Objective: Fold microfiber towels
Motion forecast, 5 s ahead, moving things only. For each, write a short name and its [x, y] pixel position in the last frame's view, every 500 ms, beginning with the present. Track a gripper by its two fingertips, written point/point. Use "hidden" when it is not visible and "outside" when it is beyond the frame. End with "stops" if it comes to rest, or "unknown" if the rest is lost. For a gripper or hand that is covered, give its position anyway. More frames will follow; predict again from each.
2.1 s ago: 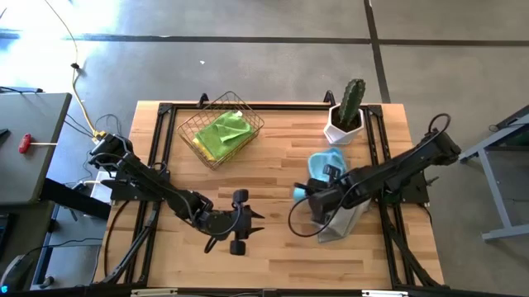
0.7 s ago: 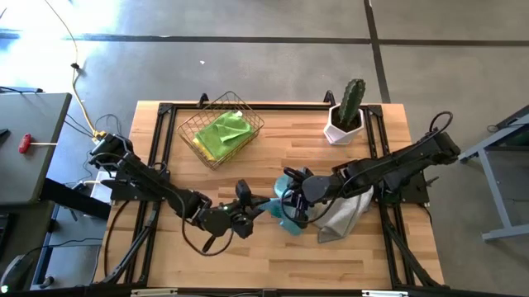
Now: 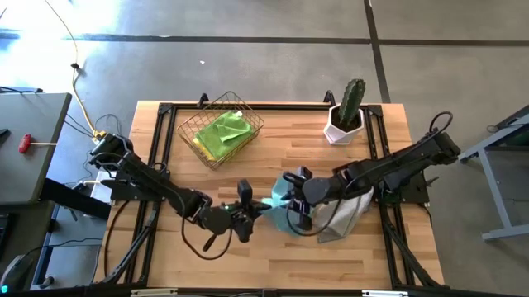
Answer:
blue microfiber towel: [288, 203] [290, 199] [290, 196] [289, 194] [288, 193] [289, 194] [287, 198] [277, 202] [266, 192] [271, 160] [278, 204]
robot's left gripper: [271, 207]/[271, 207] [275, 194]/[275, 194] [277, 169]/[277, 169] [275, 161]/[275, 161] [268, 161]/[268, 161] [268, 164]/[268, 164] [264, 174]/[264, 174] [245, 197]/[245, 197] [229, 158]/[229, 158] [231, 170]/[231, 170] [241, 228]/[241, 228]
robot's right gripper: [281, 206]/[281, 201] [279, 209]/[282, 199] [275, 203]/[282, 195] [273, 220]/[278, 211] [281, 240]/[284, 230] [284, 230]/[287, 223] [289, 231]/[289, 231] [303, 217]/[303, 217] [312, 168]/[312, 168] [310, 174]/[310, 174] [319, 224]/[319, 224]

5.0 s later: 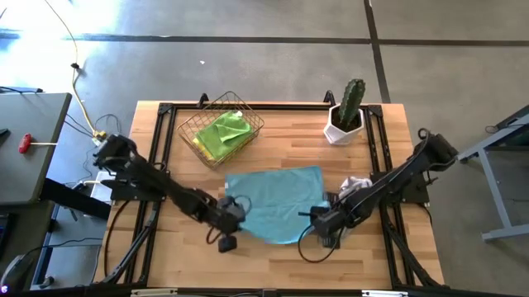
blue microfiber towel: [278, 204] [277, 200] [276, 191] [275, 187] [275, 185] [275, 184] [276, 184] [275, 188] [274, 193] stops
robot's left gripper: [241, 228]/[241, 228] [238, 222]/[238, 222] [235, 193]/[235, 193] [232, 176]/[232, 176] [232, 175]/[232, 175] [227, 176]/[231, 182] [232, 187]/[233, 192] [233, 195]/[233, 197] [236, 212]/[236, 214] [236, 209]/[236, 210] [236, 215]/[237, 216]
robot's right gripper: [319, 224]/[319, 224] [318, 209]/[318, 209] [315, 182]/[315, 182] [315, 169]/[315, 169] [314, 170]/[315, 168] [318, 175]/[321, 167] [323, 180]/[328, 175] [323, 183]/[332, 179] [317, 185]/[326, 181] [313, 189]/[317, 187] [327, 187]/[327, 187]

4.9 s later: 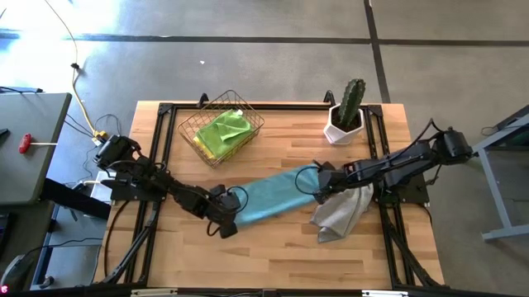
blue microfiber towel: [274, 195] [275, 197] [273, 200] [264, 204] [261, 206] stops
robot's left gripper: [235, 212]/[236, 213] [238, 224]/[239, 226] [227, 223]/[227, 224] [222, 217]/[221, 219] [225, 211]/[225, 213] [228, 209]/[228, 211] [228, 209]/[228, 211] [236, 215]/[236, 217] stops
robot's right gripper: [320, 189]/[320, 189] [324, 177]/[324, 177] [293, 194]/[293, 194] [269, 205]/[269, 205] [259, 213]/[259, 213] [253, 216]/[254, 215] [260, 224]/[262, 214] [298, 204]/[298, 195] [291, 198]/[293, 190] [297, 190]/[298, 182] [315, 179]/[317, 171]

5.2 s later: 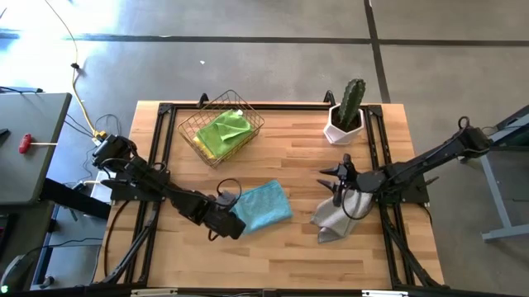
blue microfiber towel: [260, 207] [260, 207] [260, 207] [266, 206] [272, 205] [274, 204] [272, 193] [257, 161] [245, 138] [239, 131] [226, 129]
robot's left gripper: [236, 217]/[237, 218] [232, 223]/[234, 224] [231, 214]/[241, 215] [244, 211]/[254, 210] [254, 206]/[258, 207] [255, 208]/[255, 208] [259, 191]/[259, 191] [249, 156]/[249, 156] [234, 125]/[234, 125] [224, 116]/[224, 116] [215, 113]/[215, 113]

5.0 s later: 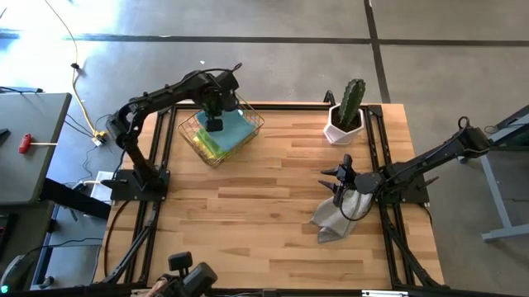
gray microfiber towel: [341, 210] [341, 210] [341, 210] [341, 210] [341, 210] [341, 210] [341, 210] [341, 210] [331, 211] [312, 211] [312, 210]
robot's left gripper: [215, 113]/[215, 113] [214, 115]/[214, 117] [213, 110]/[216, 119] [239, 155]/[242, 164] [250, 188]/[252, 199] [250, 218]/[252, 230] [247, 228]/[249, 240] [247, 228]/[248, 240] [244, 231]/[245, 243] stops
robot's right gripper: [318, 181]/[320, 173] [318, 181]/[320, 173] [318, 181]/[320, 173] [318, 181]/[320, 173] [318, 181]/[320, 173] [318, 178]/[321, 172] [311, 199]/[313, 194] [324, 210]/[328, 204] [320, 214]/[324, 208] [287, 214]/[289, 207] [299, 203]/[303, 197]

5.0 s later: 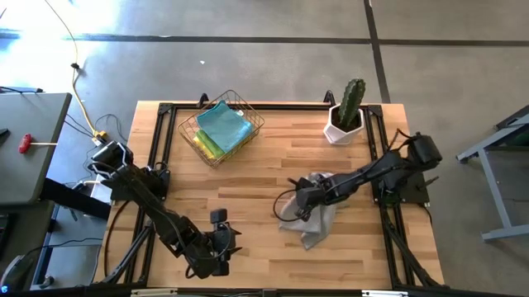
gray microfiber towel: [312, 210] [301, 206] [295, 203] [296, 202] [296, 202] [294, 203] [290, 204] [286, 206] [281, 205] [276, 195] [271, 176]
robot's left gripper: [241, 234]/[242, 246] [241, 233]/[241, 246] [255, 226]/[252, 237] [271, 224]/[268, 234] [268, 216]/[266, 226] [266, 219]/[264, 223] [261, 222]/[261, 222] [251, 232]/[251, 232] [250, 226]/[250, 226] [246, 194]/[246, 194] [243, 186]/[243, 186]
robot's right gripper: [299, 203]/[303, 197] [271, 199]/[273, 192] [293, 228]/[296, 221] [301, 239]/[304, 231] [299, 248]/[303, 239] [306, 244]/[310, 235] [311, 240]/[313, 235] [313, 236]/[313, 236] [313, 226]/[313, 226] [309, 183]/[309, 183] [305, 160]/[305, 160]

